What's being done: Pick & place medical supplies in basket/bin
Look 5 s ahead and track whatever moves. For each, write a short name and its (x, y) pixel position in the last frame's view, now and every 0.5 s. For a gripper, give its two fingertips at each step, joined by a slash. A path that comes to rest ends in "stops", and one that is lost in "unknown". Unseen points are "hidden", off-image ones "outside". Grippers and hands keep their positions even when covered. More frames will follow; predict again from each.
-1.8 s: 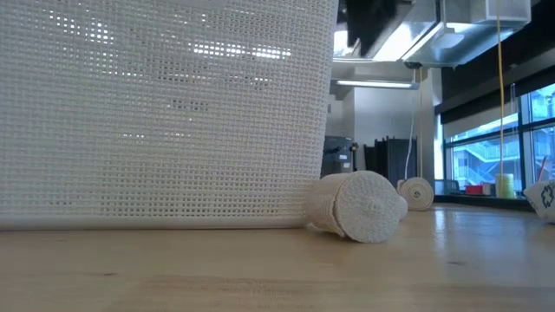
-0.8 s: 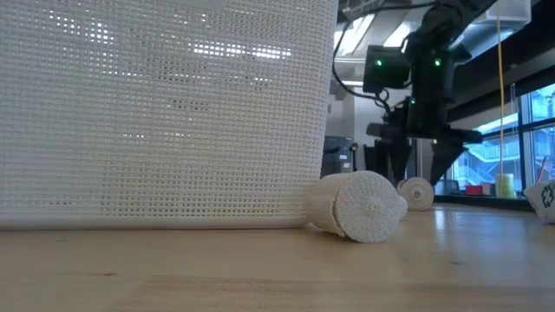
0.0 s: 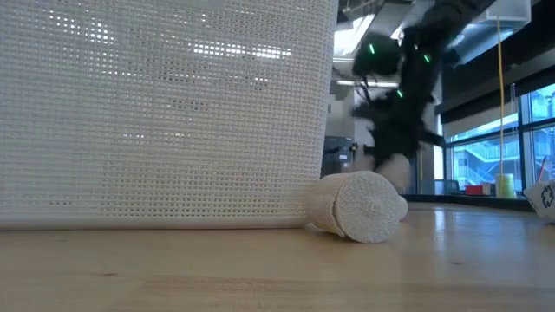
right gripper: (375, 172)/(402, 166) outside outside (169, 113)/(195, 117) (197, 162)/(221, 162) (196, 167)/(227, 169) outside outside outside outside (326, 169)/(387, 182)

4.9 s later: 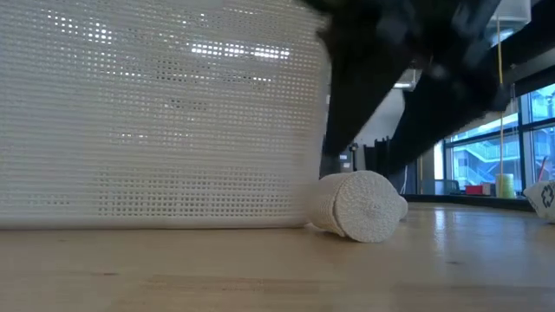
beige bandage roll: (354, 206) (342, 207) (390, 107) hidden hidden hidden hidden hidden hidden hidden hidden
right gripper: (328, 158)/(390, 175) (322, 198)/(376, 201) (371, 100)/(411, 101) outside outside (182, 26)/(208, 30) (156, 141)/(180, 146) (154, 144)/(179, 147) (146, 126)/(180, 144) (143, 48)/(182, 69) outside

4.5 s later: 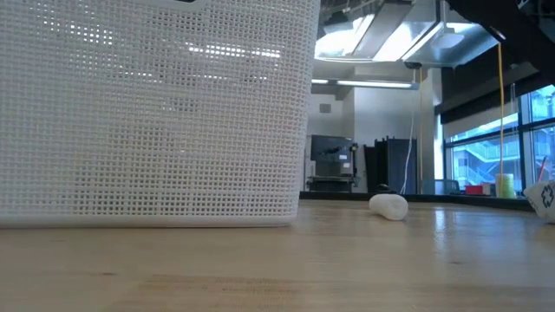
small white gauze roll: (388, 206) (388, 206) (388, 206) (388, 206) (388, 206) (388, 206) (396, 206) (387, 158) hidden hidden hidden
right gripper: (143, 48)/(182, 69) outside outside outside outside (376, 187)/(408, 191) (376, 207)/(410, 202) (370, 161)/(399, 155) outside outside (146, 109)/(165, 113)

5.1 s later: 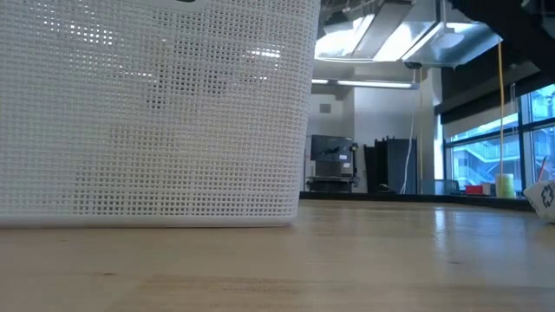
right gripper: (146, 109)/(165, 113) (146, 104)/(172, 113) (147, 98)/(179, 114) (152, 61)/(184, 78) outside outside outside outside outside outside outside

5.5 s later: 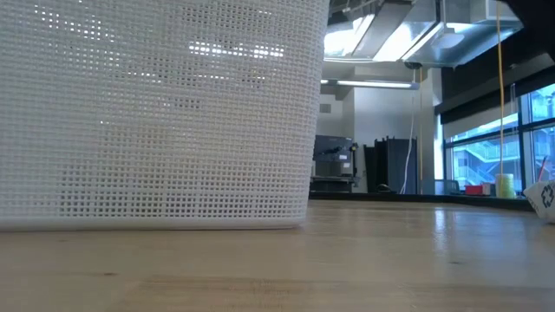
white mesh basket: (158, 111) (158, 111) (160, 111) (162, 112) (162, 112) (162, 112) (162, 112) (157, 111) (133, 107) (115, 112) (114, 111)
right gripper: (186, 39)/(204, 43) (185, 127)/(203, 131) (175, 118)/(198, 132) (163, 87)/(191, 111) outside outside outside outside (252, 16)/(265, 39) (231, 46)/(248, 61) (225, 30)/(243, 50)
left gripper: outside outside outside outside outside outside outside outside (86, 21)/(93, 16) (117, 60)/(122, 50) outside

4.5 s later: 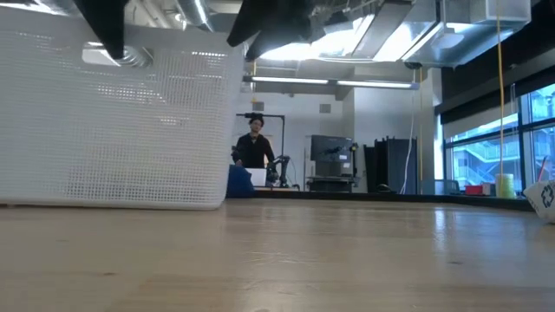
white packet with blue print: (545, 201) (545, 201) (545, 201) (545, 201) (545, 201) (545, 201) (545, 201) (533, 202) (475, 204) (416, 206) (380, 207)
right gripper: (231, 46)/(248, 61) (225, 30)/(243, 50) (220, 15)/(239, 40) outside outside outside outside outside outside (362, 137)/(392, 170) (358, 111)/(384, 154)

